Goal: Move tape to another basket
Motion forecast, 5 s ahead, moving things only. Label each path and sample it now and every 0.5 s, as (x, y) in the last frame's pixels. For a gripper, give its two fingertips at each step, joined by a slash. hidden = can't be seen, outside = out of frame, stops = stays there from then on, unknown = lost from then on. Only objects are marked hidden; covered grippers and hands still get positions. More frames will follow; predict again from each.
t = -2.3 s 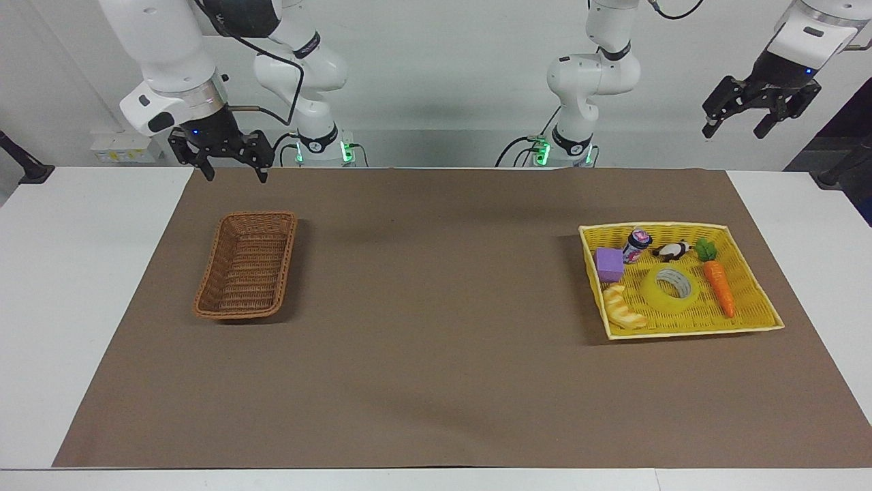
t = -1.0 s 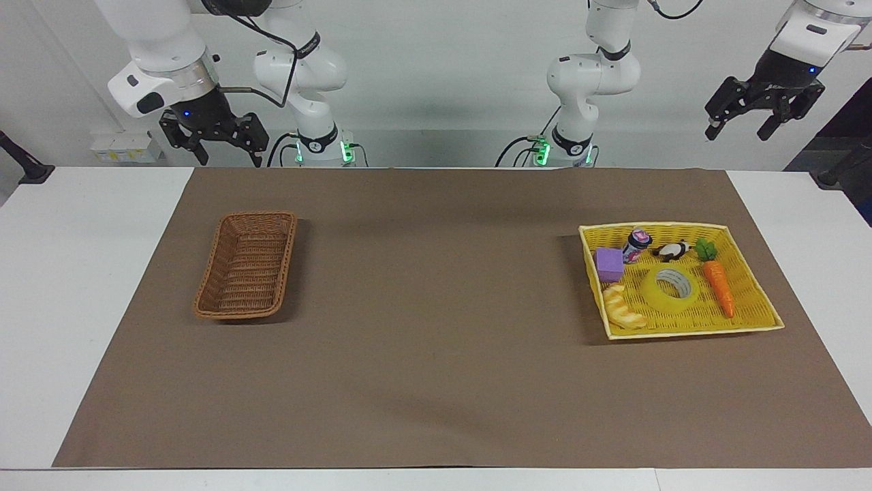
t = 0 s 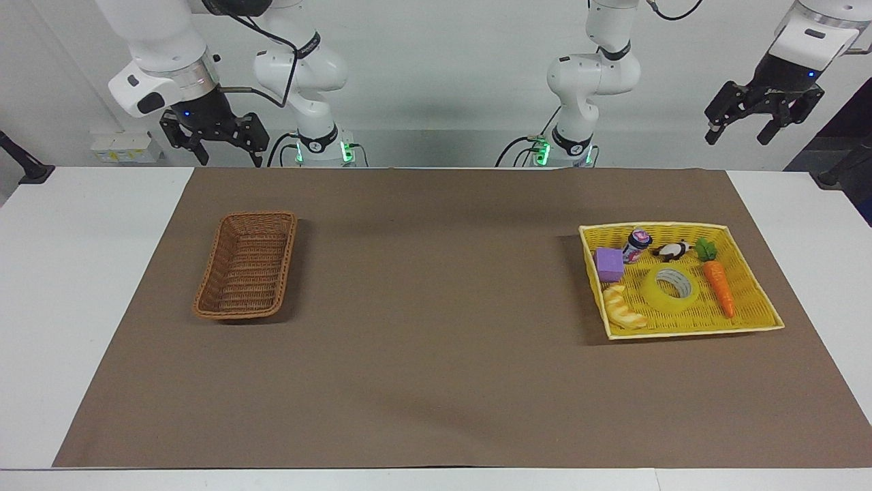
yellow tape roll: (669, 288) (669, 288) (669, 288) (669, 288) (669, 288) (669, 288) (668, 286) (668, 283) (664, 280) (598, 274) (537, 263)
left gripper: (203, 164)/(259, 166) (203, 164)/(259, 166) (211, 171)/(265, 172) (231, 178)/(283, 174) (272, 182)/(319, 171) (318, 188)/(359, 171) (370, 202)/(409, 182) (413, 214)/(450, 191) (414, 214)/(451, 192) stops
right gripper: (710, 143)/(762, 145) (707, 154)/(759, 154) (695, 192)/(744, 192) (687, 225)/(732, 225) (682, 251)/(725, 251) (674, 274)/(711, 277) (677, 278)/(699, 280) (682, 280)/(691, 282) (681, 277)/(686, 281) (614, 269)/(621, 273) (552, 261)/(559, 266)

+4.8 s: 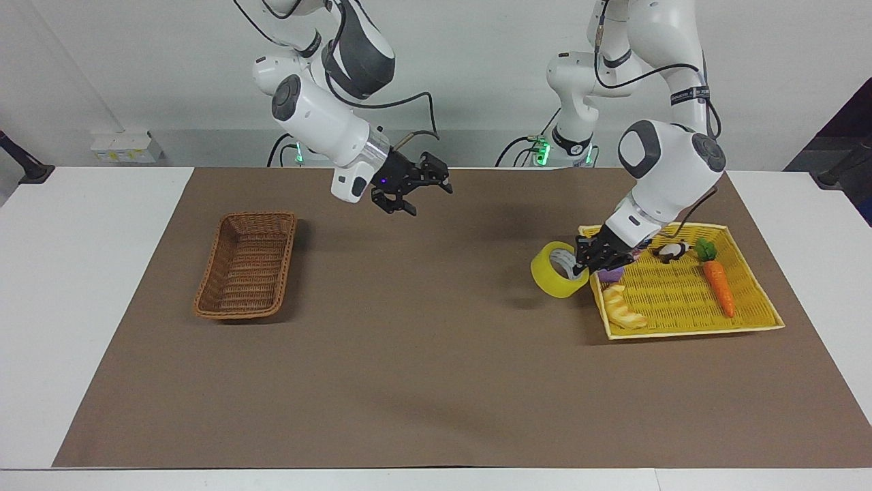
yellow tape roll: (560, 269) (504, 254) (479, 239) (461, 233) (456, 229) (458, 229) (458, 229) (459, 226) (438, 226) (384, 225) (306, 233)
left gripper: (414, 214)/(451, 192) (428, 219)/(464, 199) (434, 231)/(470, 212) (440, 231)/(469, 214) (446, 223)/(463, 214) (451, 220)/(461, 214) (452, 220)/(461, 214) (454, 220)/(466, 213) (435, 219)/(448, 213) (381, 215)/(394, 209) (303, 222)/(316, 216)
right gripper: (575, 266)/(582, 270) (520, 254)/(527, 259) (494, 239)/(501, 243) (475, 231)/(482, 235) (469, 226)/(476, 230) (471, 226)/(478, 230) (473, 226)/(483, 232) (483, 221)/(508, 237) (539, 222)/(577, 238) (622, 211)/(674, 223) (676, 188)/(734, 195)

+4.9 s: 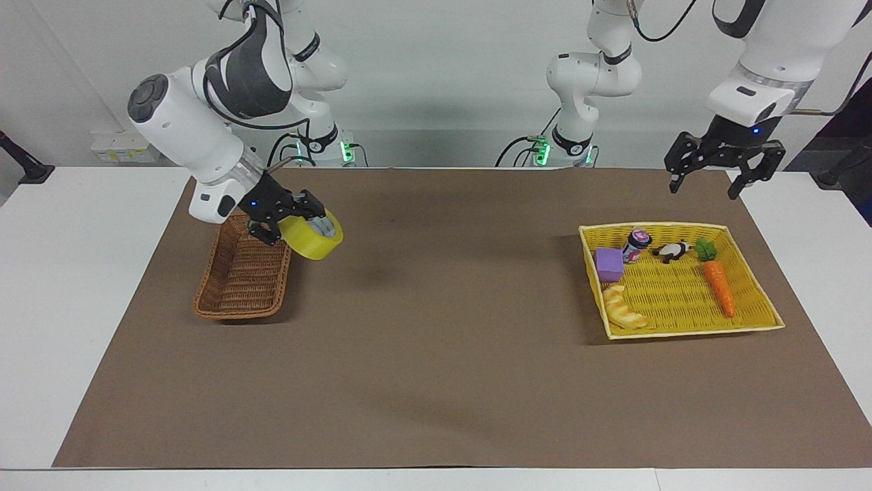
yellow tape roll: (312, 232) (264, 244) (251, 253) (247, 257) (237, 259) stops
left gripper: (308, 221)/(322, 214) (265, 232)/(277, 226) (254, 244)/(266, 239) (242, 252)/(259, 250) (214, 247)/(255, 243) (197, 238)/(246, 235) (201, 221)/(250, 225) (188, 192)/(240, 196) (191, 165)/(244, 168) stops
right gripper: (673, 191)/(732, 198) (695, 168)/(752, 172) stops

